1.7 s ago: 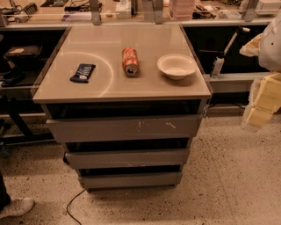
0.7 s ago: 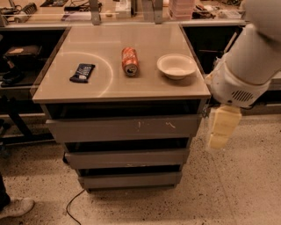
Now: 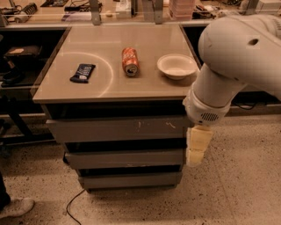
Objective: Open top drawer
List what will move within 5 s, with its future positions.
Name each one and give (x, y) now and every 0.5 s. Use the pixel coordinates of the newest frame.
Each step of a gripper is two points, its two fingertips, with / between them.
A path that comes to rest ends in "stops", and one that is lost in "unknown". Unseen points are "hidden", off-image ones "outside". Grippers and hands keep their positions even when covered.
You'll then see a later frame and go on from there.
robot gripper: (193, 164)/(184, 104) (184, 166)/(175, 109) (176, 163)/(167, 109) (174, 162)/(166, 110) (169, 161)/(164, 111) (164, 158)/(163, 112) (162, 156)/(164, 113) (163, 154)/(166, 113) (164, 154)/(167, 114) (163, 157)/(167, 118) (162, 155)/(166, 120)

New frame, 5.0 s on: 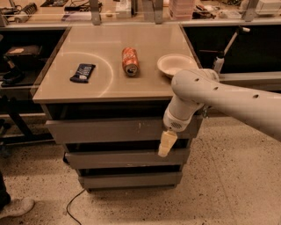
gray top drawer: (124, 124) (124, 125) (124, 126) (124, 126) (124, 127) (124, 129) (124, 134) (124, 135) (124, 137) (124, 139) (124, 141)
robot gripper: (162, 155)/(166, 120) (164, 145)/(166, 128) (165, 138)/(166, 133) (165, 138)/(166, 133) (165, 138)/(166, 132) (166, 139)/(167, 133) (167, 144)/(169, 138) (168, 146)/(169, 140) (171, 151)/(172, 145) (172, 155)/(173, 148) (173, 158)/(174, 151)

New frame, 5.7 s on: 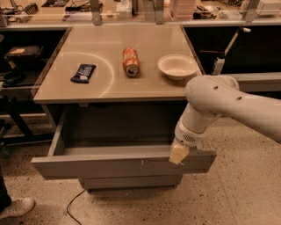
gray top drawer: (124, 142) (123, 144) (123, 146) (123, 149) (123, 150) (123, 151) (123, 153) (123, 154) stops
robot gripper: (174, 162)/(176, 155) (175, 166)/(176, 159) (176, 170)/(177, 162) (178, 175)/(179, 168) (179, 179)/(181, 171) (181, 181)/(182, 173) (182, 184)/(183, 176) (183, 187)/(184, 179) (184, 188)/(185, 181) (184, 189)/(185, 182) (184, 190)/(185, 183)

